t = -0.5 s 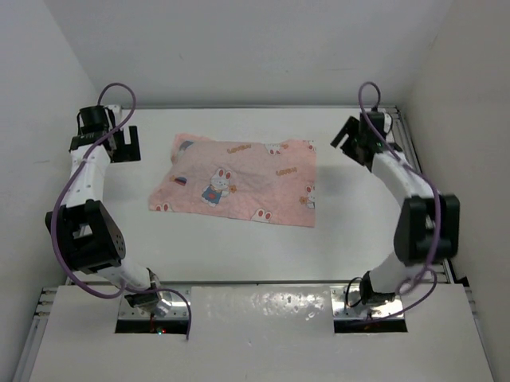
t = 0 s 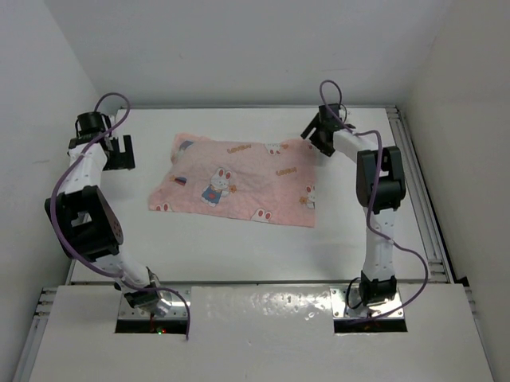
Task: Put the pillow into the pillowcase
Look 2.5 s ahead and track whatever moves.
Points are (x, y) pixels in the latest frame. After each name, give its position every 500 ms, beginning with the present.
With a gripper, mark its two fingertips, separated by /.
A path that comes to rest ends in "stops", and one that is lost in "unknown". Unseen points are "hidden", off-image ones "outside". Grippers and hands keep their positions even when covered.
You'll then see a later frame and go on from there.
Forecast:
robot's left gripper: (98, 171)/(128, 168) (89, 168)/(120, 164) (85, 169)/(117, 164) (85, 167)/(117, 163) (95, 162)/(126, 157) (99, 160)/(130, 155)
robot's right gripper: (306, 139)/(322, 151) (309, 142)/(310, 142) (311, 119)/(322, 137) (349, 142)/(374, 153) (375, 179)/(405, 191) (380, 184)/(410, 197)

